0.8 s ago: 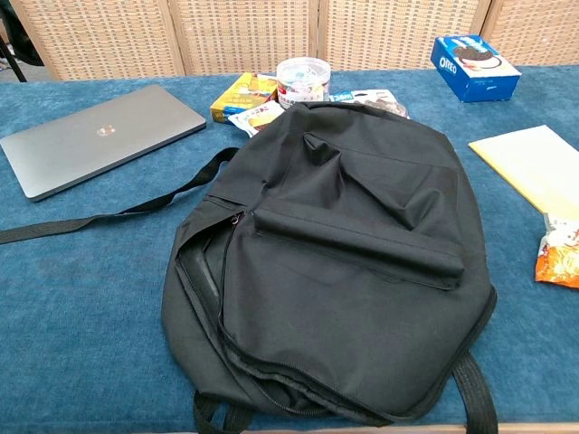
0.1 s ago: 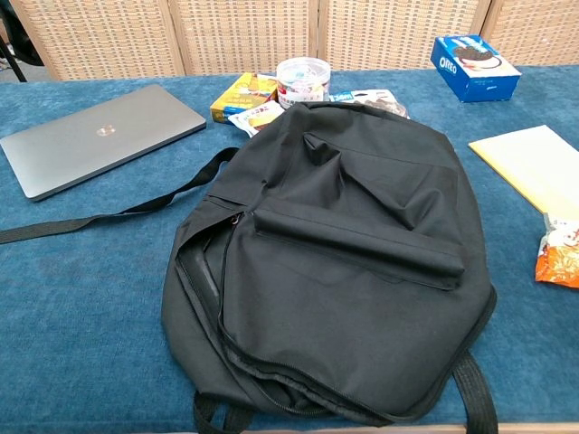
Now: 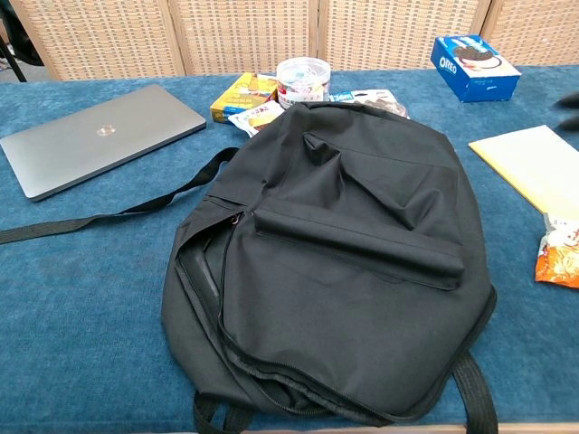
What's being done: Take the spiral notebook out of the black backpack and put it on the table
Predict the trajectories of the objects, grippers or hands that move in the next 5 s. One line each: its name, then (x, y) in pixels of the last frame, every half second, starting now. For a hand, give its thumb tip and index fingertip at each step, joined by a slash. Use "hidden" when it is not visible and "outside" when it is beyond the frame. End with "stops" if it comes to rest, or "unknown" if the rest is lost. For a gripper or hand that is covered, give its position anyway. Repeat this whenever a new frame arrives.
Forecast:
left robot hand: outside outside outside outside outside outside outside (145, 324)/(212, 243) (230, 332)/(286, 266) (283, 333)/(331, 276) (316, 327)/(361, 276)
right robot hand: (577, 226)/(556, 128) (496, 432)/(341, 326) (410, 432)/(285, 344) (366, 394)/(289, 348) (336, 314)/(299, 301) (344, 182)/(324, 179) (361, 105)/(341, 101) (343, 99)/(323, 96) (326, 101)/(304, 99) (314, 102)/(291, 101) (297, 107)/(272, 107)

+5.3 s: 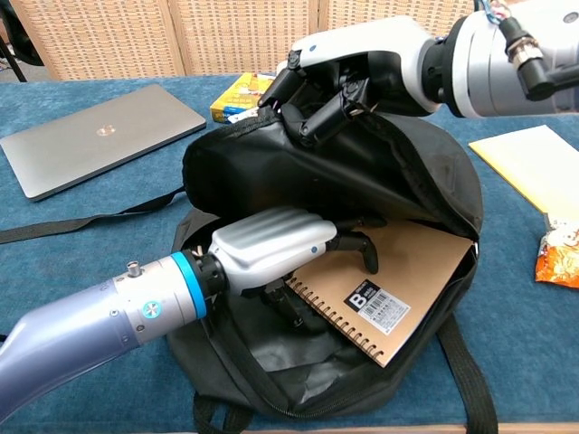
black backpack: (324, 254) (327, 250) (330, 246) (328, 243) (329, 238) (329, 241) (329, 248) (329, 252) stops
brown spiral notebook: (362, 263) (370, 256) (375, 243) (368, 234) (353, 230) (344, 208) (340, 166) (302, 108) (218, 38) (114, 27) (101, 147)
left robot hand: (327, 321)/(374, 271) (342, 309)/(385, 269) (349, 287)/(393, 258) (343, 256)/(390, 243) (317, 227)/(356, 229) (299, 193)/(337, 177) (282, 142)/(313, 112) (221, 67)/(243, 49) (172, 2)/(194, 0) outside outside
right robot hand: (287, 108)/(261, 108) (298, 95)/(271, 96) (300, 89)/(274, 89) (296, 84)/(269, 86) (329, 63)/(306, 64) (361, 78)/(340, 77) (376, 94)/(358, 90) (399, 106)/(385, 102) (426, 134)/(411, 130) (432, 151)/(416, 145) (490, 179)/(432, 118)

